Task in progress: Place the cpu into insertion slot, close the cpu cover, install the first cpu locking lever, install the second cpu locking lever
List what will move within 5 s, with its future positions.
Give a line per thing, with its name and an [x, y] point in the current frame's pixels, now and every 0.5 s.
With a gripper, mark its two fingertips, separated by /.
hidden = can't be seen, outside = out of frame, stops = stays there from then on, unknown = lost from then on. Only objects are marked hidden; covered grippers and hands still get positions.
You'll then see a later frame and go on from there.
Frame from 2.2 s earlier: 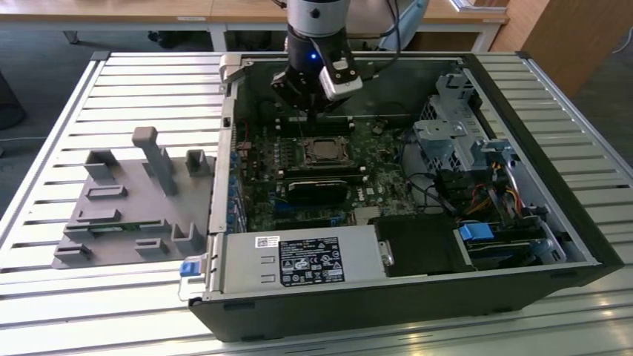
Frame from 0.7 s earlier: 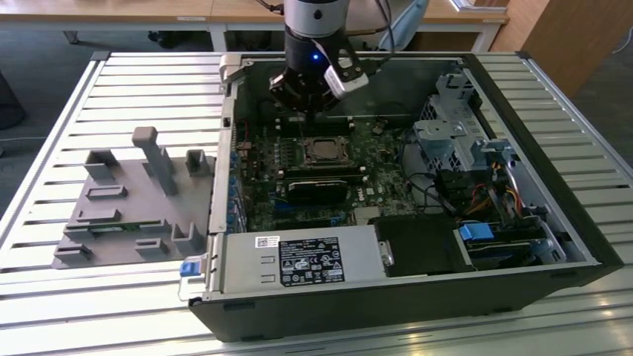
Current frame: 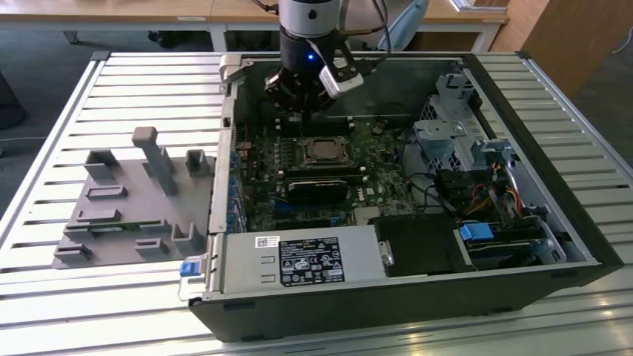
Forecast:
gripper: [306, 132]/[306, 132] [302, 132]/[302, 132] [298, 132]/[298, 132] [294, 131]/[294, 131] [293, 128]/[293, 128] stops

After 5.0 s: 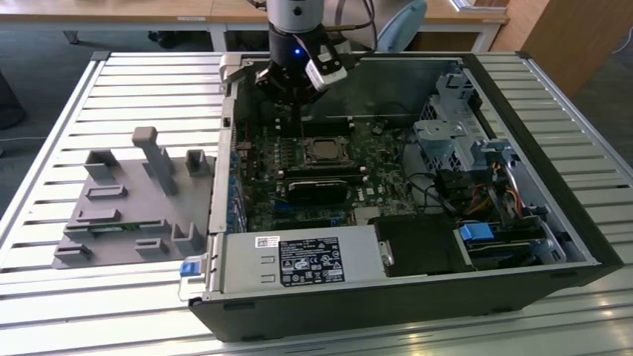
thin metal CPU locking lever: [302, 128] [304, 126] [308, 126] [313, 128] [318, 130] stops
gripper: [295, 124]/[294, 124] [299, 124]/[299, 124] [304, 124]/[304, 124] [312, 124]/[312, 124] [313, 123]/[313, 123] [314, 124]/[313, 124] [315, 126]/[315, 126] [319, 126]/[319, 126] [321, 127]/[320, 127] stops

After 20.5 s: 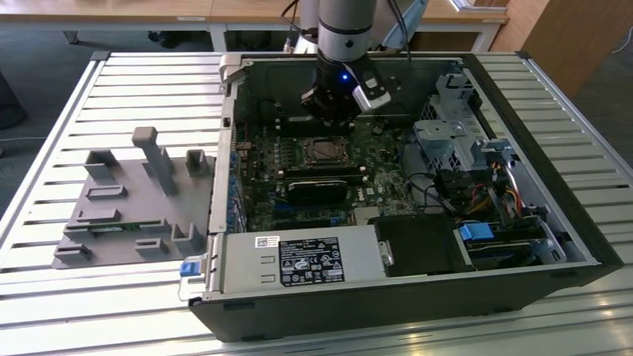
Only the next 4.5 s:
gripper: [332, 138]/[332, 138] [332, 139]/[332, 139] [333, 140]/[332, 140] [333, 138]/[332, 138] [334, 131]/[333, 131] [335, 125]/[334, 125] [335, 127]/[335, 127] [336, 131]/[335, 131] [335, 134]/[334, 134] [335, 138]/[335, 138]

